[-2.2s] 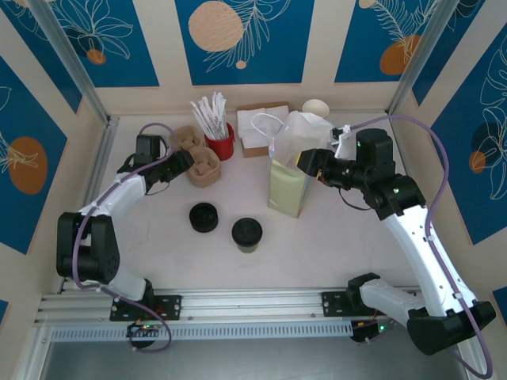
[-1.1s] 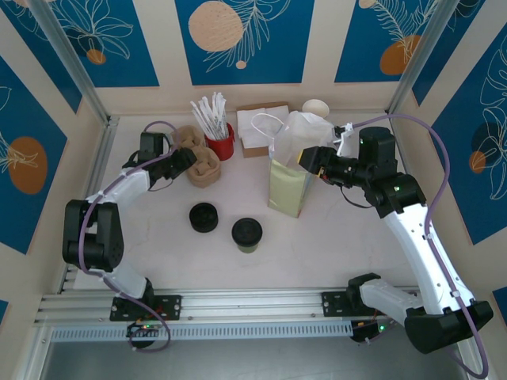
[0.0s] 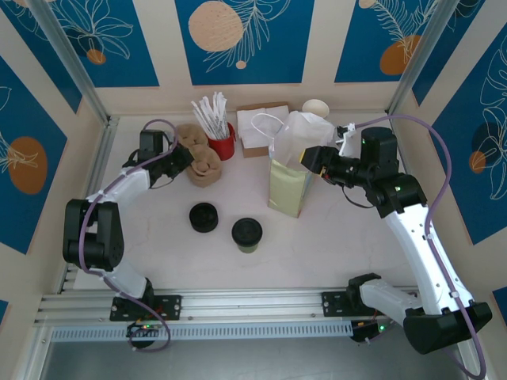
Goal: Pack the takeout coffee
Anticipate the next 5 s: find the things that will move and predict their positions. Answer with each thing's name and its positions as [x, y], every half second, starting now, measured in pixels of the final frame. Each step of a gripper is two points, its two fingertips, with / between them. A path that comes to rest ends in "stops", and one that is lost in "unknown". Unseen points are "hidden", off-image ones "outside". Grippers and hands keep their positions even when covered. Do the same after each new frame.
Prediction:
brown pulp cup carrier: [197, 151] [191, 130] [205, 115] [222, 104] [244, 108] [253, 110] [258, 112] [254, 122] [245, 138] [236, 154] [234, 158]
robot's left gripper: [191, 159]/[192, 158] [184, 141]/[184, 140] [175, 118]/[175, 118] [208, 123]/[208, 123] [223, 126]/[223, 126] [233, 129]/[233, 129] [232, 127]/[236, 131] [223, 116]/[232, 134] [235, 133]/[242, 155] [231, 145]/[238, 165] [232, 150]/[237, 166]
robot's right gripper: [300, 157]/[309, 162] [301, 156]/[310, 161] [298, 145]/[305, 149] [279, 140]/[285, 140] [270, 144]/[275, 140] [268, 145]/[272, 142] [273, 142]/[273, 142] [278, 148]/[278, 148] [263, 167]/[263, 167] [254, 175]/[254, 175] [251, 178]/[252, 178]

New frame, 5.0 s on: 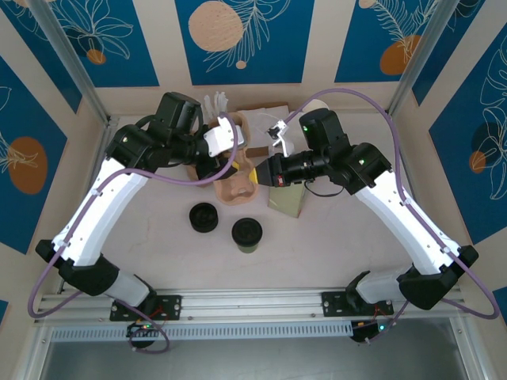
brown pulp cup carrier: [234, 158] [235, 160] [236, 162] [238, 163] [240, 162] [245, 157] [253, 152] [269, 151] [284, 155] [294, 163] [296, 171]
green and white paper bag: [295, 163] [295, 163] [295, 163] [295, 163] [295, 163] [296, 163] [297, 163] [301, 162] [302, 168] [295, 178] [295, 180]
robot's left gripper: [232, 150]/[237, 166] [233, 152]/[238, 167] [235, 154]/[239, 169] [238, 157]/[241, 169] [240, 157]/[243, 169] [243, 151]/[247, 163] [253, 144]/[256, 156] [271, 144]/[274, 156] [285, 149]/[288, 160] [295, 156]/[297, 165] [296, 168]/[299, 176]
robot's right gripper: [251, 178]/[252, 178] [252, 179]/[252, 179] [253, 179]/[253, 179] [255, 180]/[255, 180] [273, 168]/[281, 169] [320, 148]/[334, 154] [319, 151]/[332, 156] [327, 152]/[327, 152] [326, 163]/[327, 163] [321, 172]/[321, 172] [321, 174]/[322, 174]

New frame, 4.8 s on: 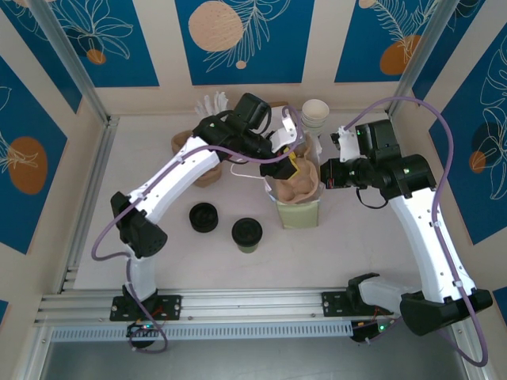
brown pulp cup carrier: [296, 169] [295, 175] [292, 174] [292, 177] [295, 170] [296, 170] [297, 170] [298, 172] [299, 174] [301, 175] [303, 176]
green and white paper bag: [295, 178] [294, 182] [293, 182] [295, 181] [295, 179] [297, 179] [298, 179] [299, 180] [302, 181] [304, 182] [307, 183]
robot's left gripper: [297, 165]/[299, 173] [295, 170]/[297, 178] [292, 167]/[294, 175] [292, 172]/[294, 179] [293, 169]/[297, 176] [293, 170]/[298, 176] [293, 171]/[298, 176] [293, 169]/[297, 176] [296, 176]/[300, 184] [299, 179]/[303, 187] [301, 181]/[305, 190]
robot's right gripper: [322, 173]/[322, 173] [319, 176]/[319, 176] [316, 181]/[316, 180] [311, 178]/[324, 176] [323, 185]/[336, 188] [315, 191]/[323, 197] [317, 192]/[320, 194] [318, 195]/[318, 196] stops

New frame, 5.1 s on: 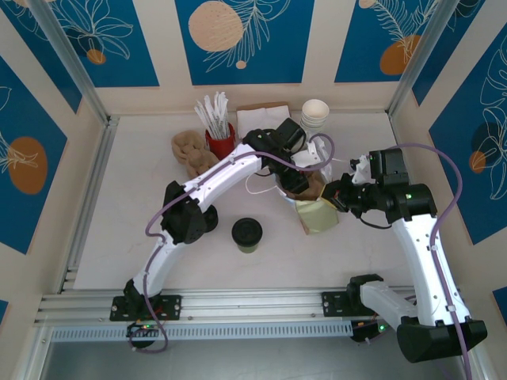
brown pulp cup carrier: [303, 177] [303, 179] [304, 181] [307, 183] [309, 184] [309, 184] [309, 185] [308, 189] [302, 192] [298, 195] [297, 198]
green and white paper bag: [307, 183] [308, 183] [311, 182] [319, 181] [322, 181] [322, 181] [320, 181] [312, 180] [308, 186] [304, 191] [298, 195]
robot's left gripper: [301, 181]/[305, 189] [301, 173]/[311, 192] [305, 153]/[317, 175] [298, 126]/[314, 152] [264, 141]/[283, 168] [236, 161]/[258, 186] [239, 160]/[261, 183] [231, 154]/[255, 178] [224, 153]/[250, 176] [245, 152]/[268, 175] [296, 162]/[319, 177]
robot's right gripper: [321, 195]/[322, 196] [322, 195]/[323, 196] [322, 192]/[326, 196] [334, 174]/[343, 182] [351, 143]/[364, 150] [340, 138]/[356, 142] [332, 147]/[341, 149] [330, 149]/[330, 149] [326, 160]/[327, 160] stops

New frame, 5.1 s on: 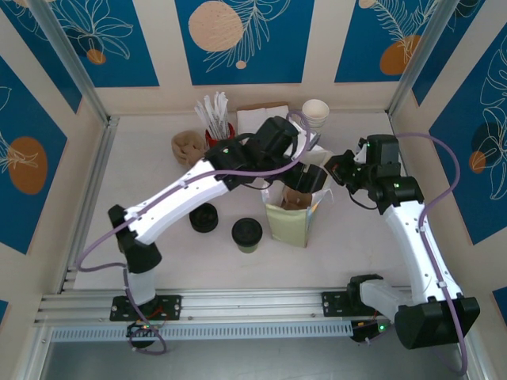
brown pulp cup carrier: [296, 199] [300, 203] [301, 203] [300, 205] [300, 207] [302, 212] stops
green and white paper bag: [297, 196] [302, 199] [303, 200] [303, 200] [303, 200] [305, 204] [305, 205] [307, 205] [308, 203] stops
robot's left gripper: [299, 167]/[321, 179] [298, 183]/[313, 189] [303, 185]/[313, 189] [300, 195]/[310, 201] [296, 201]/[307, 206] [291, 206]/[301, 211] [291, 211]/[301, 215] [292, 213]/[302, 217] [296, 213]/[306, 217] [295, 210]/[308, 215] [294, 206]/[307, 210]
robot's right gripper: [326, 165]/[327, 165] [333, 170]/[334, 171] [333, 173]/[333, 174] [331, 173]/[332, 174] [331, 173]/[332, 174] [335, 177]/[335, 177] [336, 178]/[337, 179] [338, 178]/[338, 179] [338, 175]/[339, 175] [338, 172]/[338, 173] [339, 170]/[339, 171]

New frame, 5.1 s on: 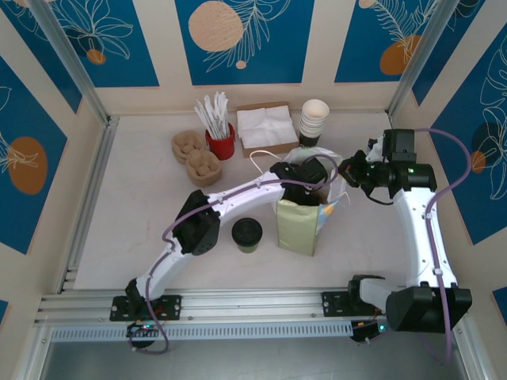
brown pulp cup carrier: [303, 213] [304, 212] [301, 210] [296, 207] [296, 204] [301, 209] stops
robot's left gripper: [294, 206]/[308, 211] [303, 180]/[319, 185] [271, 128]/[290, 132] [223, 105]/[245, 111] [223, 113]/[246, 119] [220, 150]/[250, 161] [230, 196]/[258, 211] [233, 221]/[261, 232] [232, 227]/[258, 235] stops
robot's right gripper: [338, 171]/[339, 171] [335, 169]/[335, 170] [332, 163]/[332, 164] [324, 171]/[324, 172] [325, 172]/[325, 172] [332, 166]/[332, 167] [333, 171]/[334, 171] stops

